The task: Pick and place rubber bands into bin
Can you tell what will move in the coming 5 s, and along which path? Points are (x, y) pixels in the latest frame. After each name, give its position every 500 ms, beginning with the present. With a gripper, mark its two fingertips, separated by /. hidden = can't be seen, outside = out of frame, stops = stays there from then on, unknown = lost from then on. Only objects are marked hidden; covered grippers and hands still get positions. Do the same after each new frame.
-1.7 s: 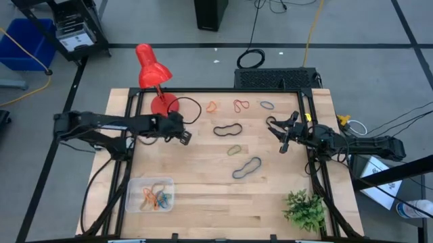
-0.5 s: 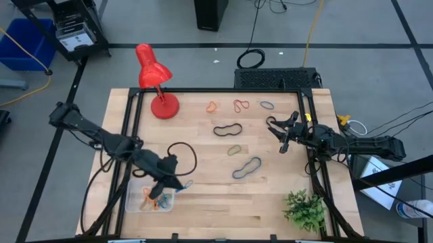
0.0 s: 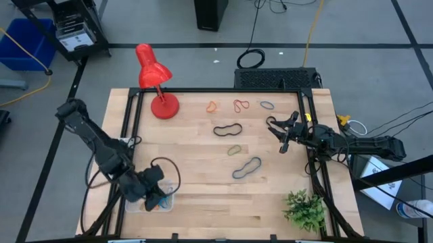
robot's left gripper: (166, 198)/(166, 198) (160, 202)/(160, 202) (161, 201)/(162, 202) (161, 200)/(163, 203) (156, 199)/(160, 205) (171, 165)/(172, 174) (177, 145)/(180, 153) (192, 144)/(194, 153) (197, 144)/(198, 152) (197, 142)/(198, 150) (197, 139)/(199, 147)

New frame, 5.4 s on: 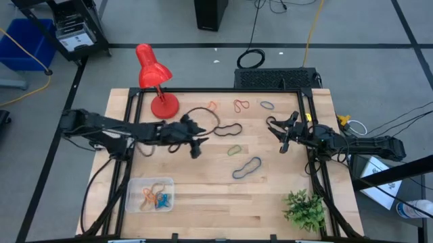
black rubber band: (227, 130) (227, 130) (227, 130) (227, 130) (227, 130) (227, 130) (217, 144) (196, 178) (170, 187) (162, 190) (159, 193)
robot's left gripper: (207, 130)/(209, 138) (218, 122)/(223, 127) (213, 121)/(218, 125) (214, 125)/(219, 129) (212, 128)/(217, 132) (215, 130)/(216, 130) (218, 132)/(218, 132) (196, 169)/(196, 169) (168, 188)/(168, 188) (148, 191)/(149, 192) (144, 199)/(144, 199)

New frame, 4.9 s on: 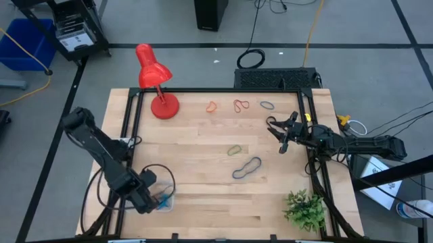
robot's left gripper: (143, 197)/(143, 197) (143, 195)/(144, 195) (145, 192)/(148, 194) (146, 190)/(150, 194) (147, 191)/(151, 195) (152, 189)/(156, 194) (168, 163)/(170, 169) (173, 150)/(176, 156) (174, 145)/(177, 151) stops
robot's right gripper: (268, 128)/(270, 123) (268, 128)/(270, 123) (268, 128)/(270, 123) (268, 128)/(270, 123) (268, 128)/(270, 123) (269, 126)/(271, 121) (270, 125)/(272, 120) (258, 141)/(259, 135) (255, 161)/(255, 155) stops

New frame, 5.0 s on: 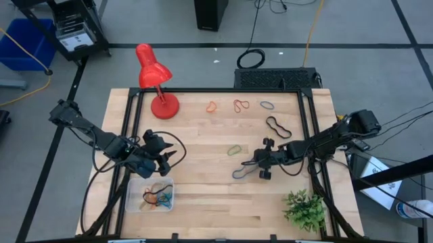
large blue rubber band: (247, 167) (241, 165) (235, 163) (229, 161) (228, 167) (223, 165) (222, 165) (223, 167) (226, 168) (224, 169) (219, 169)
robot's left gripper: (174, 145)/(177, 151) (174, 145)/(177, 151) (182, 150)/(184, 156) (204, 160)/(204, 168) (222, 159)/(222, 166) (224, 164)/(224, 172) (224, 165)/(223, 172) (223, 168)/(223, 170) stops
robot's right gripper: (254, 159)/(254, 157) (249, 157)/(249, 156) (237, 143)/(237, 143) (226, 148)/(226, 148) (223, 154)/(223, 154) (221, 156)/(221, 156) (221, 156)/(221, 156) (221, 156)/(221, 156) (221, 156)/(221, 156) (222, 158)/(222, 154) (225, 163)/(224, 154)

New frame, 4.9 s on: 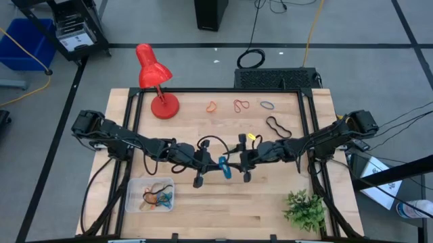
large blue rubber band: (225, 167) (198, 174) (174, 184) (157, 193) stops
robot's left gripper: (222, 169)/(222, 169) (203, 171)/(203, 171) (172, 183)/(172, 183) (153, 196)/(153, 196) (151, 193)/(152, 193) (163, 194)/(163, 194) (164, 193)/(165, 194) (164, 191)/(166, 194) (159, 194)/(162, 200) (174, 175)/(175, 182) (188, 148)/(190, 156)
robot's right gripper: (224, 162)/(223, 153) (230, 164)/(229, 156) (229, 158)/(229, 149) (228, 147)/(228, 139) stops

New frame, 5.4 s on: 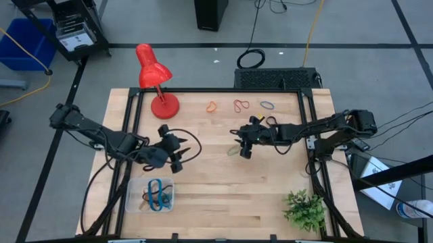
robot's left gripper: (188, 140)/(191, 148) (188, 138)/(191, 146) (188, 139)/(191, 146) (188, 139)/(191, 146) (188, 139)/(191, 146) (189, 139)/(192, 147) (197, 145)/(199, 152) (215, 153)/(217, 159) (223, 152)/(225, 158) (224, 155)/(225, 160) (226, 156)/(226, 156)
robot's right gripper: (234, 139)/(236, 132) (238, 141)/(240, 136) (237, 145)/(239, 140) (236, 148)/(238, 143) (236, 146)/(236, 145) (231, 141)/(231, 141) (229, 142)/(229, 142) (227, 147)/(227, 147) stops

